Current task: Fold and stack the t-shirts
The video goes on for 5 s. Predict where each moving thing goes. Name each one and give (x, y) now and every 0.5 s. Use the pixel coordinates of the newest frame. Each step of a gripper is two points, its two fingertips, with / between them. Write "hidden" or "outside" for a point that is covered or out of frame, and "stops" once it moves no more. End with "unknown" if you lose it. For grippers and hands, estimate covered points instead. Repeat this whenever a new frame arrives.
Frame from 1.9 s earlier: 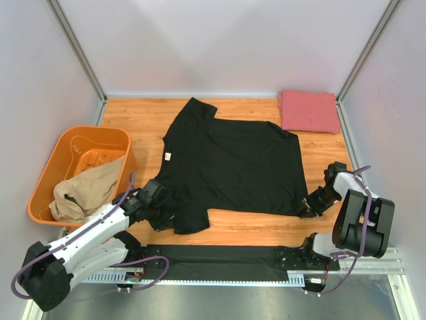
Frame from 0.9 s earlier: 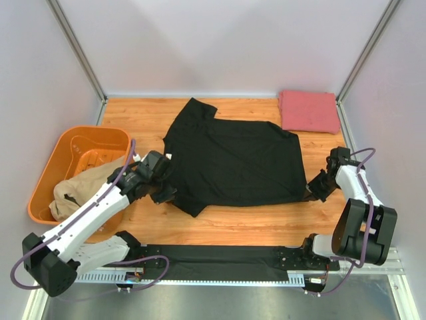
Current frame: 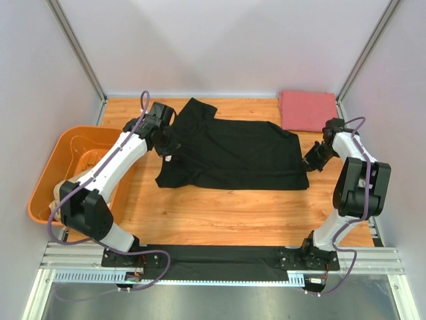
robot's left gripper: (176, 153)/(176, 153) (173, 152)/(173, 152) (177, 149)/(177, 149) (181, 146)/(181, 146) (183, 142)/(183, 142) (164, 144)/(177, 142) (159, 169)/(167, 168) (158, 172)/(167, 171) (160, 176)/(165, 176) (162, 178)/(164, 178) (162, 179)/(162, 179)
robot's right gripper: (300, 171)/(300, 171) (298, 164)/(298, 164) (297, 164)/(297, 164) (296, 164)/(296, 164) (296, 163)/(296, 163) (297, 158)/(301, 162) (296, 173)/(303, 178) (302, 177)/(307, 181) (302, 179)/(308, 184) (302, 178)/(309, 182) (307, 181)/(307, 181)

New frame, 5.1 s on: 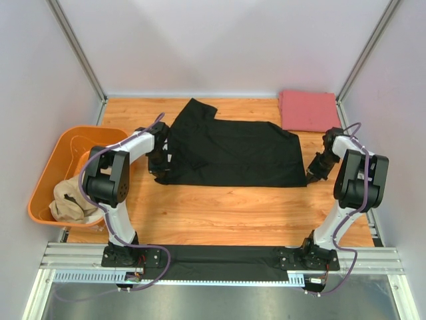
black t-shirt: (226, 150) (226, 157) (225, 163) (225, 164) stops
robot's left gripper: (162, 179)/(162, 179) (160, 189)/(160, 189) (164, 180)/(165, 180) (174, 193)/(174, 193) (168, 193)/(171, 193) (188, 182)/(196, 178) (187, 188)/(192, 184) (187, 184)/(191, 181) (176, 163)/(183, 160) (162, 176)/(171, 174) (159, 177)/(169, 175)
robot's right gripper: (307, 183)/(307, 183) (306, 195)/(308, 196) (307, 175)/(309, 177) (298, 188)/(298, 188) (306, 192)/(308, 194) (286, 175)/(292, 180) (283, 179)/(289, 184) (283, 179)/(289, 184) (235, 177)/(242, 181) (192, 182)/(198, 187) (189, 183)/(193, 187)

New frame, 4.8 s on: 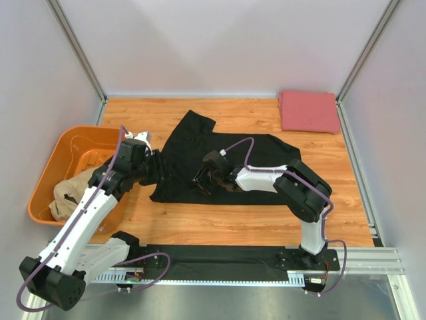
robot's left gripper: (160, 177)/(169, 175) (159, 177)/(168, 176) (159, 178)/(168, 176) (164, 178)/(174, 177) (165, 182)/(176, 180) (169, 188)/(177, 187) (172, 181)/(182, 181) (182, 181)/(182, 181) (176, 185)/(176, 185) (176, 190)/(176, 190) (168, 188)/(175, 186)
robot's right gripper: (188, 183)/(193, 188) (190, 184)/(194, 187) (192, 184)/(192, 185) (191, 178)/(191, 178) (192, 185)/(192, 185) (204, 189)/(204, 189) (205, 188)/(205, 188) (206, 185)/(206, 186) (207, 187)/(207, 187) (209, 191)/(209, 191) (209, 190)/(215, 193)

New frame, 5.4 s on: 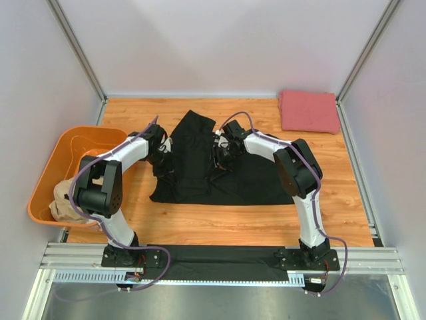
robot's left gripper: (173, 183)/(176, 182) (169, 182)/(172, 180) (170, 182)/(174, 181) (171, 178)/(171, 178) (166, 176)/(171, 175) (174, 182)/(174, 182) (169, 191)/(171, 191) (178, 186)/(181, 186) (179, 192)/(181, 191) stops
robot's right gripper: (206, 177)/(211, 179) (208, 181)/(211, 182) (208, 181)/(210, 182) (209, 182)/(209, 182) (211, 180)/(212, 181) (203, 181)/(204, 181) (207, 193)/(209, 193) (252, 178)/(259, 181) (290, 168)/(302, 174) (294, 172)/(303, 178) (297, 175)/(300, 178)

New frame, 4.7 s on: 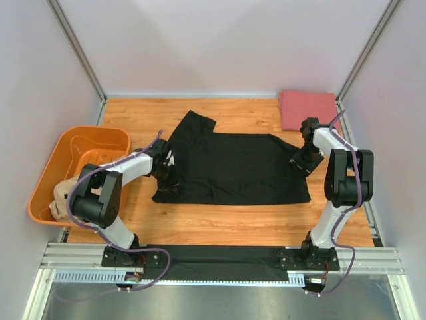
black t-shirt: (226, 166) (226, 166) (226, 166) (226, 166) (226, 166) (227, 169) (226, 174) stops
robot's left gripper: (178, 195)/(180, 194) (178, 195)/(180, 194) (178, 195)/(180, 194) (176, 194)/(180, 194) (176, 187)/(179, 186) (177, 193)/(179, 193) (168, 205)/(175, 203) (179, 148)/(185, 147) (184, 151)/(189, 150) (186, 153)/(190, 152) (181, 155)/(186, 153)
robot's right gripper: (294, 173)/(301, 178) (299, 176)/(300, 177) (304, 177)/(304, 177) (303, 177)/(305, 180) (299, 186)/(299, 186) (299, 199)/(300, 200) (305, 201)/(306, 202) (298, 155)/(308, 166) (298, 145)/(299, 154) (295, 153)/(293, 162) (288, 155)/(287, 162)

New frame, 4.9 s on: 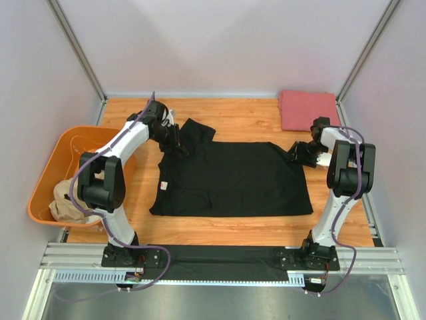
robot's left gripper: (182, 155)/(186, 154) (179, 153)/(183, 152) (179, 154)/(183, 153) (178, 151)/(185, 148) (172, 132)/(179, 131) (163, 141)/(170, 140) (162, 138)/(169, 137) (167, 138)/(174, 137) (175, 137)/(179, 136) stops
robot's right gripper: (289, 155)/(288, 162) (287, 157)/(287, 160) (287, 157)/(287, 159) (287, 154)/(287, 154) (281, 140)/(282, 141) (290, 139)/(291, 145) (298, 155)/(299, 156) (298, 181)/(298, 182) (296, 143)/(305, 149) (291, 146)/(297, 147) (291, 153)/(296, 153)

